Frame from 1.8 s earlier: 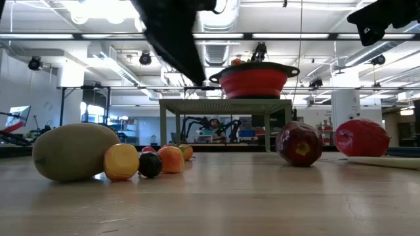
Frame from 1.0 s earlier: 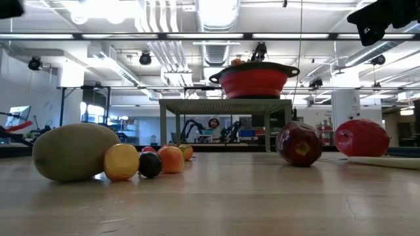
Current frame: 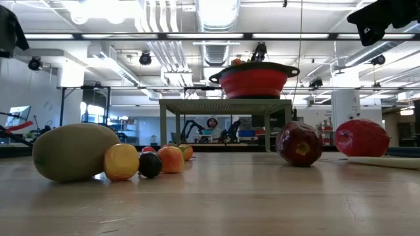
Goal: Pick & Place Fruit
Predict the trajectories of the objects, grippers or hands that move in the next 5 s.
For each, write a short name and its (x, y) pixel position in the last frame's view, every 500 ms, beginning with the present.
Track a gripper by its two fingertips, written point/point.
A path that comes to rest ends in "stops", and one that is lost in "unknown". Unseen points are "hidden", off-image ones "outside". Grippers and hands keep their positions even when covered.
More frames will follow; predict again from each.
robot's left gripper: outside outside outside outside outside (29, 116)/(7, 115) (191, 45)/(192, 45) (242, 24)/(249, 22) (246, 20)/(253, 18) (240, 41)/(246, 39) (237, 46)/(243, 45)

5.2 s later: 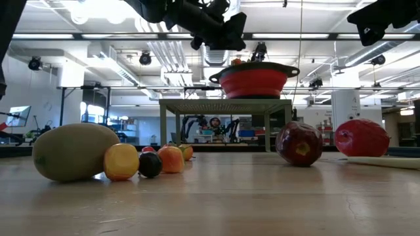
robot's left gripper: (236, 47)/(242, 45) (235, 55)/(245, 54) (230, 47)/(239, 47) (199, 50)/(205, 49) (149, 70)/(159, 67) (130, 103)/(144, 101) (141, 128)/(155, 124) (141, 144)/(155, 141) (142, 153)/(156, 151) (144, 153)/(152, 152) (144, 153)/(152, 152)

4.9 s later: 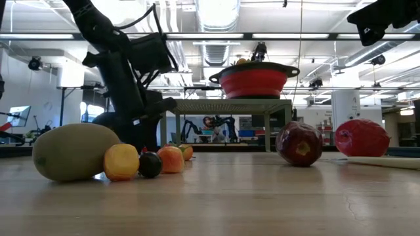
small red fruit: (148, 153) (153, 128) (206, 55) (219, 20) (228, 19) (232, 41) (235, 54) hidden hidden hidden hidden
robot's left gripper: (144, 154)/(152, 152) (153, 132)/(160, 127) (207, 61)/(212, 50) (220, 19)/(224, 9) (230, 21)/(236, 14) (233, 43)/(240, 40) (231, 60)/(238, 58) (224, 67)/(231, 66) (225, 71)/(233, 70) (223, 55)/(233, 51) (195, 54)/(203, 48)

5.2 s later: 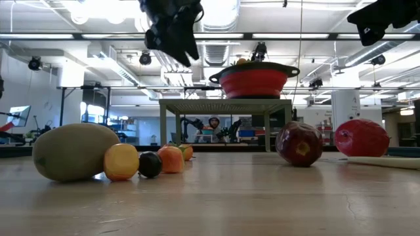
small orange fruit: (185, 153) (185, 153) (185, 153) (185, 153) (185, 153) (185, 153) (185, 153) (189, 147) (197, 133) (206, 119) (237, 79)
robot's left gripper: (188, 64)/(196, 59) (164, 94)/(175, 90) (167, 112)/(179, 108) (172, 131)/(184, 129) (175, 144)/(187, 144) (178, 147)/(190, 146) (179, 156)/(190, 157) (181, 156)/(188, 157) (182, 156)/(189, 156) (204, 122)/(211, 118) (236, 86)/(243, 78)

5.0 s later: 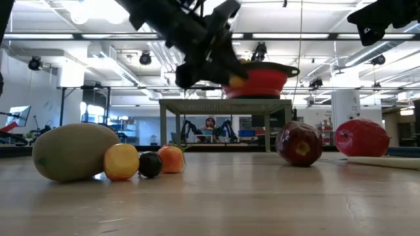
small orange fruit: (237, 79) (264, 16) (248, 36) (233, 58) (234, 59) (236, 57) hidden hidden hidden hidden hidden
robot's left gripper: (236, 86)/(243, 78) (264, 24)/(270, 15) (250, 36)/(256, 31) (229, 65)/(235, 62) (234, 58)/(240, 55) (235, 57)/(240, 55) (234, 58)/(242, 54) (231, 53)/(238, 47) (200, 58)/(206, 51) (167, 87)/(164, 82) (130, 124)/(137, 122)

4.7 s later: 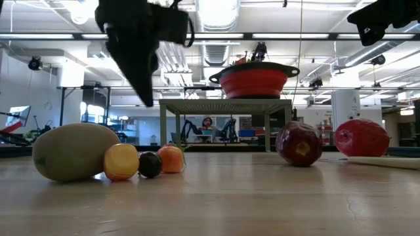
small dark berry: hidden hidden hidden hidden (138, 154) (169, 125) (230, 60) (265, 6) (249, 25) (241, 47) (235, 58)
robot's left gripper: (151, 102)/(149, 99) (122, 130)/(131, 128) (120, 145)/(130, 144) (119, 159)/(128, 161) (125, 156)/(131, 157) (144, 131)/(150, 130) (239, 66)/(245, 58) (266, 8)/(271, 0) (247, 30)/(253, 26) (238, 49)/(243, 46) (235, 59)/(240, 58)

